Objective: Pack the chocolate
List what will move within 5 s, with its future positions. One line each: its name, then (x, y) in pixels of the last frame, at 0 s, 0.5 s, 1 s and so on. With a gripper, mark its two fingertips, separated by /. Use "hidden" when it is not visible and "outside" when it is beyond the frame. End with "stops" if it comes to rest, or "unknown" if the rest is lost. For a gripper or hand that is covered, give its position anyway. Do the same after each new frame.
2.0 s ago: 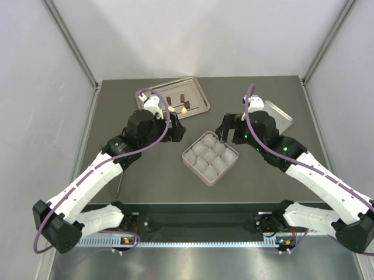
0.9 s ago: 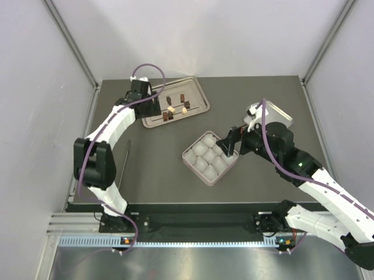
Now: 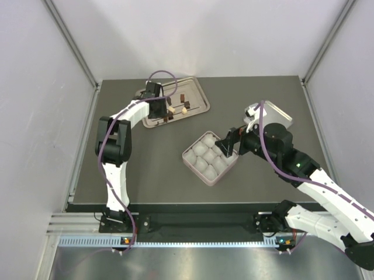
metal tongs: hidden (116, 167) (116, 167) (116, 167) (124, 157) (124, 153) (124, 152) (125, 152) (125, 151) (126, 151) (121, 138)
robot's left gripper: (157, 117)/(165, 117) (145, 116)/(156, 115) (114, 154)/(131, 149) (124, 158)/(136, 155) (132, 145)/(132, 145) (121, 140)/(139, 135) (116, 158)/(134, 149) (121, 162)/(139, 154) (119, 160)/(136, 152) (121, 159)/(136, 152) (117, 141)/(129, 136)
robot's right gripper: (216, 141)/(234, 133) (217, 141)/(235, 133) (216, 145)/(234, 137) (222, 145)/(240, 137) (225, 146)/(243, 139) (226, 147)/(244, 140) stops

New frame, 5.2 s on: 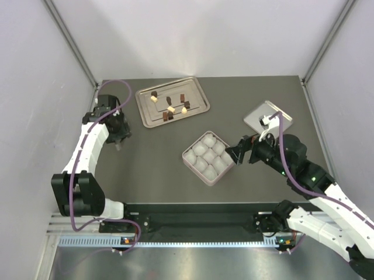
metal tongs: (119, 132) (129, 127) (147, 122) (151, 121) (154, 123) (155, 124) (155, 125) (154, 124) (162, 122) (192, 137) (196, 145)
brown rectangular chocolate: (165, 117) (165, 117) (165, 117) (165, 117) (165, 117) (165, 116) (164, 116) (161, 114) (171, 110) (208, 123) (211, 133)
robot's left gripper: (117, 141)/(128, 137) (127, 132)/(137, 129) (148, 126)/(156, 126) (149, 125)/(157, 125) (151, 128)/(159, 127) (151, 127)/(160, 127) (151, 128)/(160, 128) (151, 128)/(157, 128) (156, 121)/(162, 121) (191, 141)/(196, 143) (192, 149)/(197, 151)
robot's right gripper: (227, 148)/(245, 141) (227, 145)/(247, 139) (228, 143)/(249, 137) (231, 141)/(252, 136) (232, 141)/(253, 136) (232, 141)/(253, 136) (232, 141)/(253, 136) (232, 140)/(254, 135) (233, 139)/(255, 134) (236, 136)/(258, 132) (237, 135)/(260, 131)

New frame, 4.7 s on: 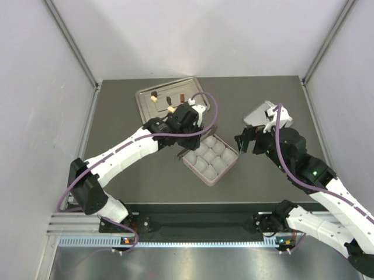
metal tongs: (196, 143) (196, 146) (195, 145) (189, 131) (177, 120) (166, 118) (164, 122) (164, 125) (163, 128) (163, 124) (168, 120)
brown rectangular chocolate: (213, 129) (210, 136) (209, 142) stops
robot's left gripper: (193, 144)/(198, 146) (193, 149)/(198, 151) (191, 150)/(199, 153) (191, 131)/(201, 134) (165, 118)/(175, 119) (163, 122)/(172, 122) (160, 126)/(169, 126) (160, 127)/(168, 128) (159, 129)/(167, 130) (158, 131)/(165, 131) (162, 121)/(168, 122)

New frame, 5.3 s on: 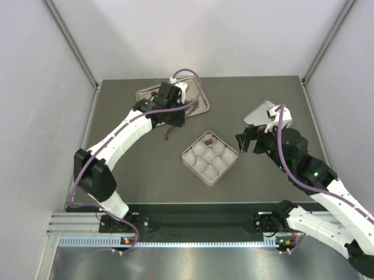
metal tongs: (181, 120) (199, 147) (203, 153) (203, 149) (192, 125) (169, 113) (168, 117) (167, 120) (166, 118) (173, 121) (194, 137)
dark round chocolate: (195, 105) (217, 135) (220, 143) (219, 147) stops
white rectangular chocolate: hidden (171, 109) (171, 109) (171, 109) (171, 109) hidden hidden hidden hidden hidden (221, 135)
robot's left gripper: (178, 122)/(184, 123) (195, 150)/(200, 152) (198, 154)/(204, 157) (196, 152)/(205, 157) (190, 123)/(199, 126) (163, 117)/(174, 118) (159, 120)/(170, 121) (161, 122)/(171, 123) (161, 123)/(169, 123) (161, 120)/(168, 121) (190, 127)/(197, 130)

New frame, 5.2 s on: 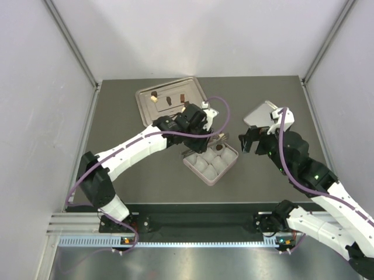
metal tongs: (205, 145) (208, 152) (210, 157) (213, 146) (179, 107) (169, 107) (166, 109) (165, 111) (166, 104) (185, 131) (189, 150)
white rectangular chocolate: (221, 135) (227, 145) (227, 158) stops
dark oval chocolate: (169, 100) (169, 100) (169, 100) (169, 100) hidden hidden hidden hidden hidden (209, 129) (206, 137)
robot's left gripper: (199, 146)/(205, 150) (204, 156)/(210, 160) (205, 157)/(212, 163) (206, 145)/(214, 150) (171, 106)/(183, 108) (162, 111)/(172, 112) (160, 112)/(169, 112) (163, 112)/(169, 112) (163, 103)/(168, 103) (189, 135)/(193, 137) (187, 150)/(192, 152)

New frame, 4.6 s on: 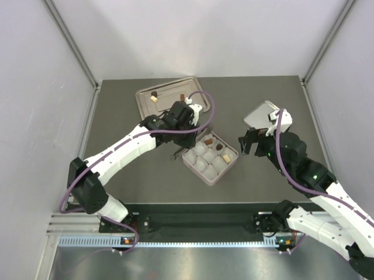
metal tongs: (192, 143) (189, 150) (188, 151) (186, 138) (183, 120) (179, 116) (177, 116) (177, 118) (176, 115) (181, 125) (190, 147)
dark oval chocolate: (209, 129) (204, 140) (201, 148) (200, 150) (200, 150) (200, 150) (200, 150) (200, 150) (200, 150) hidden hidden
white round chocolate: hidden hidden (184, 110) (184, 110) hidden hidden hidden hidden (184, 110) hidden (214, 145)
robot's left gripper: (189, 143)/(194, 145) (186, 150)/(191, 152) (183, 153)/(190, 156) (182, 143)/(190, 146) (176, 120)/(185, 122) (171, 118)/(180, 120) (172, 120)/(180, 122) (173, 122)/(179, 123) (172, 118)/(177, 119) (182, 120)/(187, 121) (189, 152)/(194, 155)

